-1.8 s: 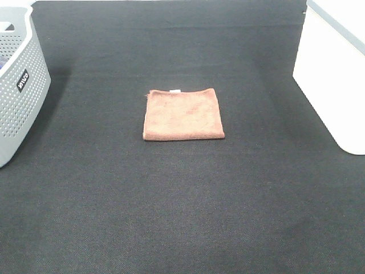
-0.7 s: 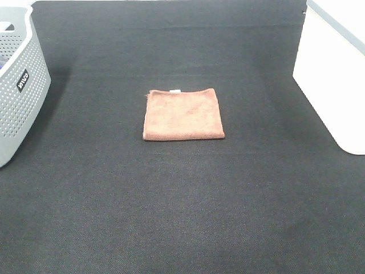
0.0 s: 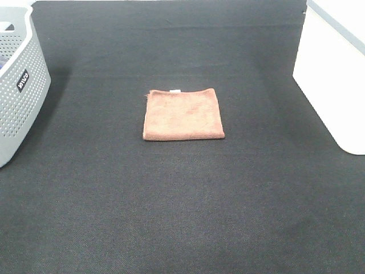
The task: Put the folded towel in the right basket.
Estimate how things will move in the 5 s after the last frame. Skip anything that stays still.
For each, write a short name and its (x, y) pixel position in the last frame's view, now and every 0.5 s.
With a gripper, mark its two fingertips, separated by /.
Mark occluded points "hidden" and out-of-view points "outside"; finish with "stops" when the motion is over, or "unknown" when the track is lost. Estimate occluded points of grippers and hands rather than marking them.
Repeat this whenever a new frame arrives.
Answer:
black robot gripper: outside outside outside outside outside outside outside outside (211, 68)/(246, 73) (206, 91)/(238, 96) (202, 109)/(230, 114)

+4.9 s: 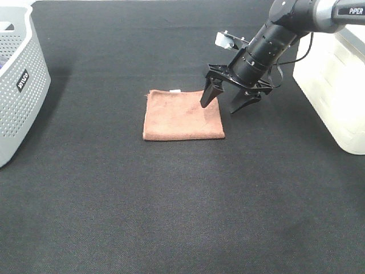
folded orange towel: (183, 115) (183, 115) (182, 114) (191, 103) (239, 55) (285, 23) (344, 20) hidden hidden hidden hidden
black robot gripper: (203, 107)/(232, 112) (200, 114)/(225, 118) (201, 109)/(216, 111) (209, 88)/(213, 87) (226, 39)/(229, 39) outside outside outside outside outside outside

